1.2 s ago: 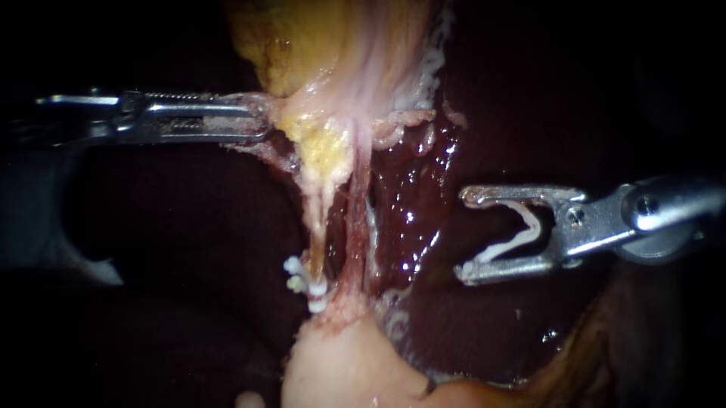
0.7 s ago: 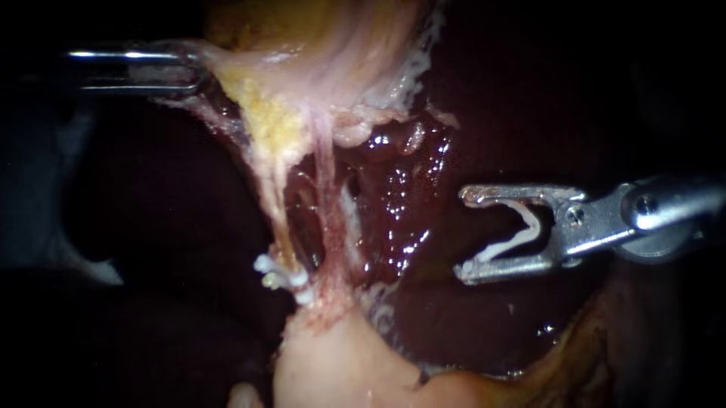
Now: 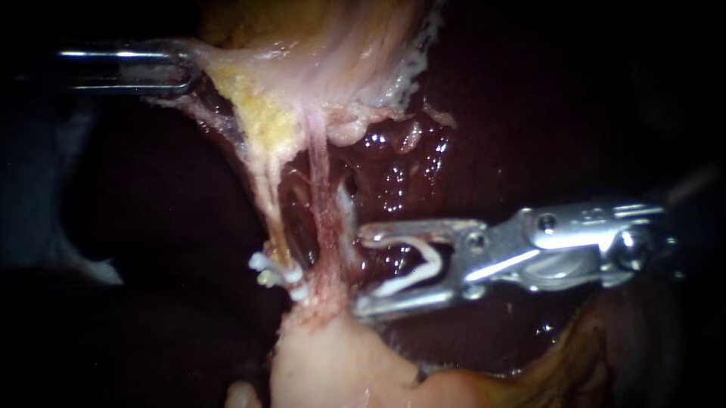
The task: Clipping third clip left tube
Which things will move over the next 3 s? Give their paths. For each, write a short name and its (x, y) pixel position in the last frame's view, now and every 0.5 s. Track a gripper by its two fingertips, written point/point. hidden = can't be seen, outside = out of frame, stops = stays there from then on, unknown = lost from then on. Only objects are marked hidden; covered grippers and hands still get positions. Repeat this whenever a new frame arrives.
white surgical clip: (407, 266) (331, 236) (311, 218) (305, 217) (278, 228) (265, 223) (256, 215)
right gripper: (360, 235)/(353, 311) (284, 207)/(277, 278) (268, 191)/(260, 256) (265, 193)/(259, 252) (237, 203)/(232, 262) (226, 198)/(216, 253) (220, 189)/(202, 239)

